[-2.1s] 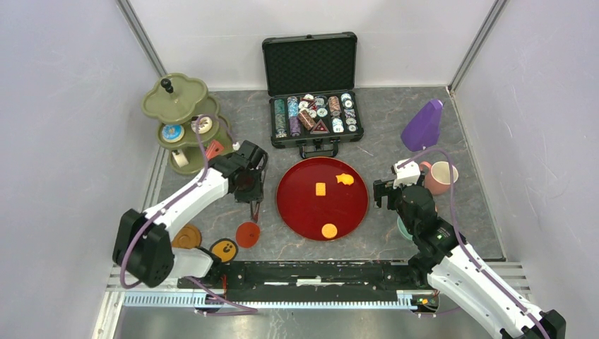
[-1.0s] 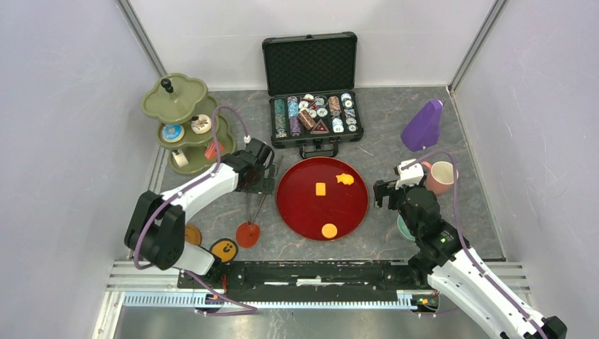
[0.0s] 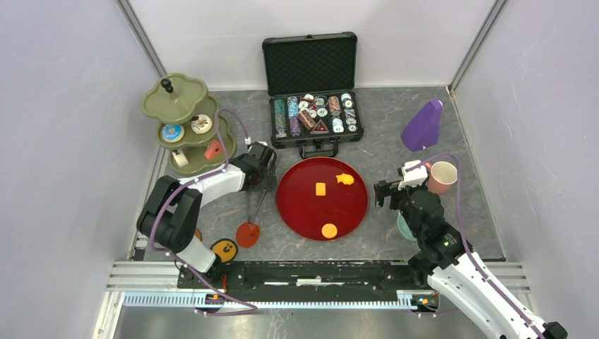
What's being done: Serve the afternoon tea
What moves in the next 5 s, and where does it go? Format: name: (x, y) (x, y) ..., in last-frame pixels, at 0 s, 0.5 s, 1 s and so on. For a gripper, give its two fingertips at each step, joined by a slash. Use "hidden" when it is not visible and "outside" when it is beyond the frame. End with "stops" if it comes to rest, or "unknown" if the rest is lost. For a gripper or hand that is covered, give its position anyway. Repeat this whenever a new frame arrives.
metal tongs: (261, 190) (251, 177) (257, 183) (262, 184) (265, 184) (265, 182) (256, 175) (258, 181) (278, 186) (302, 189) (315, 194)
robot's left gripper: (248, 187)/(269, 187) (239, 177)/(258, 176) (250, 183)/(268, 186) (254, 179)/(272, 179) (248, 184)/(272, 182) (246, 191)/(269, 188) (243, 184)/(259, 181) (239, 183)/(256, 183) (277, 190)/(292, 195) (301, 195)/(316, 199) (310, 204)/(324, 207)

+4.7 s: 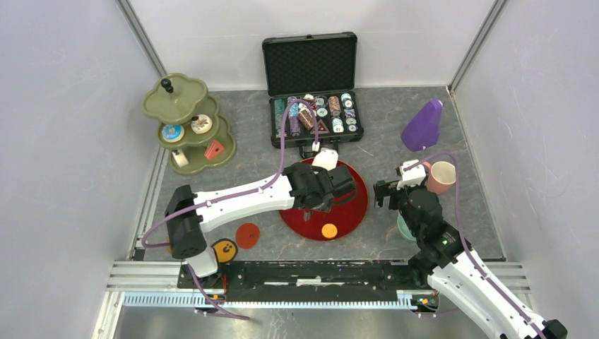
metal tongs: (314, 191) (316, 196) (319, 201) (317, 197) hidden hidden hidden hidden hidden (252, 129) (302, 184)
robot's left gripper: (306, 199)/(321, 202) (311, 208)/(323, 211) (312, 209)/(319, 211) (310, 205)/(317, 206) (287, 179)/(295, 181) (210, 124)/(219, 123) (200, 109)/(208, 107) (199, 110)/(207, 109) (190, 104)/(205, 101) (247, 133)/(259, 135) (289, 188)/(298, 197)

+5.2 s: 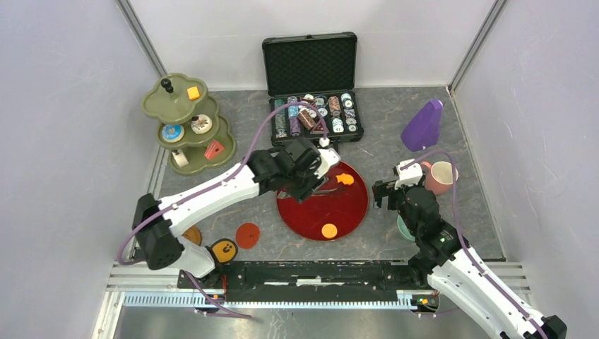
metal tongs: (311, 189) (319, 186) (320, 184) (314, 182) (312, 178) (316, 175) (326, 183) (335, 185) (328, 180) hidden hidden
robot's left gripper: (302, 186)/(310, 196) (315, 179)/(319, 191) (317, 181)/(320, 188) (313, 177)/(316, 183) (307, 178)/(311, 183) (309, 183)/(318, 187) (318, 192)/(330, 195) (327, 194)/(336, 197) (316, 185)/(323, 187) (210, 134)/(218, 132) (180, 126)/(188, 124)

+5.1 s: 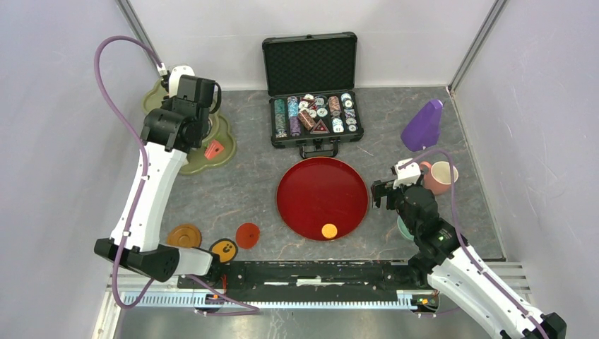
metal tongs: hidden hidden hidden (301, 209) (307, 228) (310, 234) (311, 233) (311, 230) hidden hidden hidden
round orange biscuit: (328, 230) (328, 230) (328, 230) (328, 230) (328, 230) hidden hidden hidden (243, 111) (143, 86) hidden
robot's left gripper: (182, 126)/(189, 124) (180, 126)/(194, 123) (234, 136)/(247, 137) (291, 209)/(299, 219) (300, 225)/(307, 239) (302, 225)/(309, 238) (304, 227)/(310, 238) (302, 218)/(307, 227) (245, 144)/(254, 147) (151, 115)/(162, 111) (156, 107)/(166, 103)

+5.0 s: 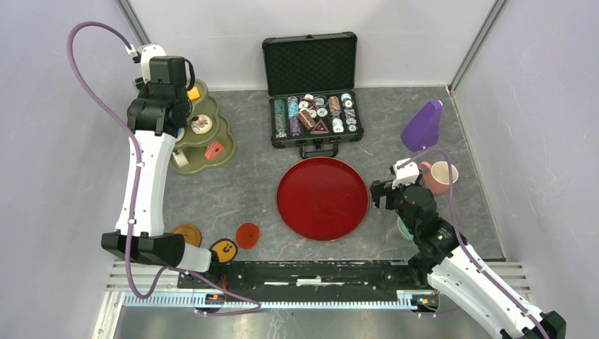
metal tongs: hidden hidden hidden (219, 172) (255, 217) (257, 221) (257, 221) (261, 218) (299, 196) (309, 191) (312, 189)
robot's left gripper: (156, 107)/(166, 103) (161, 113)/(173, 108) (163, 110)/(181, 103) (207, 105)/(224, 104) (240, 175)/(259, 171) (252, 195)/(266, 195) (246, 200)/(253, 200) (248, 199)/(248, 199) (276, 174)/(276, 174) (283, 180)/(290, 176) (248, 202)/(273, 191)

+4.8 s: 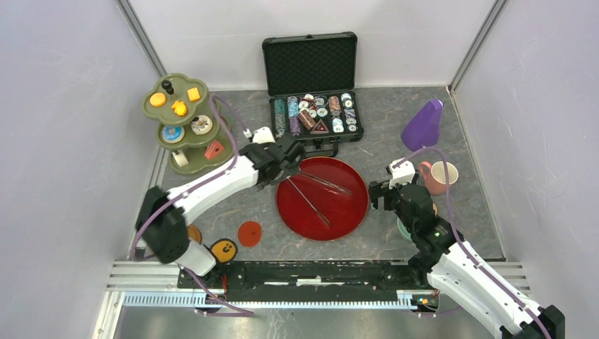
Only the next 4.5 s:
red round coaster: (249, 233) (249, 233) (249, 232) (249, 220) (247, 180) stops
robot's left gripper: (265, 182)/(289, 171) (232, 241)/(257, 231) (241, 243)/(264, 232) (244, 230)/(261, 219) (245, 190)/(260, 180) (243, 185)/(261, 174) (244, 163)/(266, 151) (253, 144)/(275, 148) (264, 155)/(284, 166) (264, 157)/(285, 167)
robot's right gripper: (369, 188)/(396, 181) (369, 188)/(396, 180) (368, 190)/(395, 182) (368, 191)/(395, 182) (368, 192)/(395, 183) (368, 194)/(394, 185) (367, 183)/(394, 174) (372, 173)/(401, 165) (394, 171)/(426, 170) (416, 179)/(443, 190)

